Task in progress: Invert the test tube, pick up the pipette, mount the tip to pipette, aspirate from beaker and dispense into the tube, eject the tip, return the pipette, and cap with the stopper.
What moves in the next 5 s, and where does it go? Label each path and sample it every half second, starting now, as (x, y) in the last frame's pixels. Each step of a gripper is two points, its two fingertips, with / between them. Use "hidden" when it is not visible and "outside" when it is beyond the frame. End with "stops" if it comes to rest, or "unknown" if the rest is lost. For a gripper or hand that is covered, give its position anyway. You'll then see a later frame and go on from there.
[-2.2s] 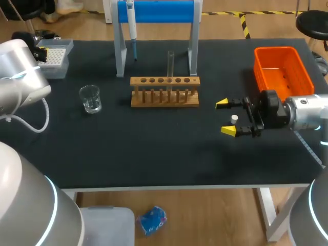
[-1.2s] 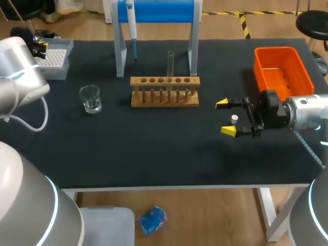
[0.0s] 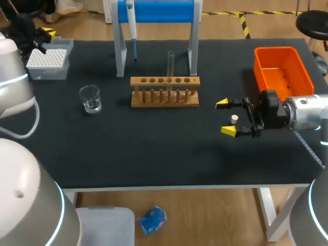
translucent blue pipette tip: (55, 47) (84, 67) (100, 75) (114, 82) (142, 91) (173, 98) (185, 102) (189, 106) (195, 109) (198, 110) (198, 111)
robot's left gripper: (52, 31)/(54, 32) (88, 56)/(88, 57) (108, 70)/(108, 71) (111, 70)/(112, 72) (145, 82)/(146, 84) (181, 90)/(182, 91) (187, 92)/(188, 94) (194, 98)/(194, 99) (199, 99)/(200, 101) (202, 101)/(203, 103) (201, 103)/(202, 104)
robot's right gripper: (219, 129)/(214, 108) (219, 129)/(214, 108) (219, 129)/(214, 108) (219, 129)/(214, 108) (219, 129)/(214, 108) (219, 129)/(214, 108) (219, 129)/(214, 108) (203, 124)/(198, 104) (194, 122)/(190, 103) (189, 115)/(187, 105) (188, 112)/(188, 110)

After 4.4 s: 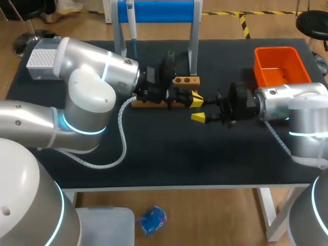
translucent blue pipette tip: (198, 110) (198, 111) (198, 112) (201, 114) (219, 120) (230, 122) stops
robot's left gripper: (202, 101)/(203, 102) (201, 103)/(202, 104) (202, 103)/(202, 105) (189, 77)/(195, 94) (167, 63)/(177, 82) (166, 64)/(176, 82) (135, 39)/(153, 53) (124, 32)/(146, 41) (120, 32)/(144, 36) (125, 30)/(136, 31) (126, 25)/(137, 25)
robot's right gripper: (189, 116)/(187, 105) (189, 114)/(187, 108) (188, 113)/(188, 111) (193, 116)/(193, 114) (212, 121)/(212, 119) (223, 123)/(223, 122) stops

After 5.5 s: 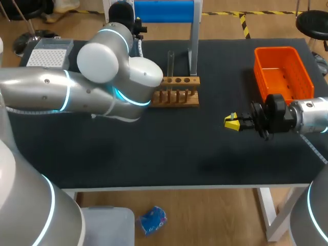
white and blue pipette: (132, 27) hidden hidden hidden hidden hidden hidden hidden hidden (165, 45) (170, 47)
robot's left gripper: (126, 18)/(137, 19) (126, 15)/(135, 16) (125, 14)/(134, 15) (128, 15)/(134, 15) (127, 9)/(134, 9) outside outside (138, 6)/(145, 8) (155, 24)/(161, 27) (166, 34)/(171, 39) (169, 33)/(172, 38)

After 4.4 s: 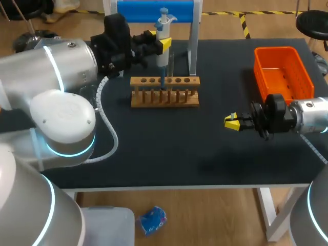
translucent blue pipette tip: (231, 122) (231, 122) (231, 122) (231, 122) (231, 122) (229, 121) (217, 117) (201, 113) (197, 111) (191, 106) (187, 102)
white and blue pipette: (163, 45) (169, 46) (175, 48) (182, 49) (190, 50) (195, 51) stops
robot's left gripper: (165, 34)/(170, 39) (168, 33)/(172, 38) (178, 40)/(179, 46) (188, 44)/(190, 50) (198, 43)/(200, 50) (201, 42)/(203, 48) stops
robot's right gripper: (223, 124)/(223, 122) (223, 124)/(223, 122) (223, 124)/(223, 122) (223, 124)/(223, 122) (223, 124)/(223, 122) (223, 124)/(223, 122) (210, 119)/(209, 118) (191, 114)/(190, 112) (190, 114)/(190, 112) (183, 107)/(182, 106) (180, 103)/(179, 102)

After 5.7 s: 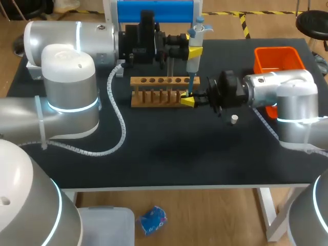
translucent blue pipette tip: (187, 99) (187, 101) (188, 103) (190, 105) (190, 104) stops

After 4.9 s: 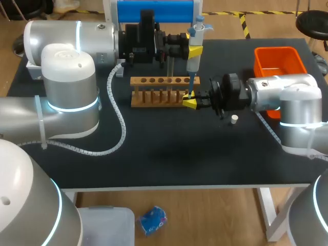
translucent blue pipette tip: (189, 102) (190, 100) (189, 99) (188, 98) (189, 97) (187, 100) (175, 95) (163, 94) (151, 93) (119, 88) (99, 86)
white and blue pipette: (195, 51) (195, 50) (195, 49) (195, 48) (195, 48) (194, 52) (181, 45) (166, 44) (150, 44) (113, 41) (88, 41)
robot's left gripper: (201, 42)/(202, 48) (201, 41)/(203, 47) (201, 40)/(203, 46) (201, 39)/(203, 45) (201, 39)/(203, 45) (201, 42)/(202, 48) (188, 34)/(190, 40) (172, 39)/(175, 45) (159, 34)/(161, 40) (115, 30)/(118, 36) (87, 29)/(89, 35)
robot's right gripper: (181, 102)/(180, 101) (181, 100)/(181, 99) (180, 98)/(180, 97) (180, 96)/(180, 95) (181, 96)/(180, 94) (181, 102)/(179, 93) (188, 114)/(182, 94) (190, 114)/(184, 94) (185, 114)/(180, 94) (157, 120)/(156, 99) (133, 129)/(137, 109)

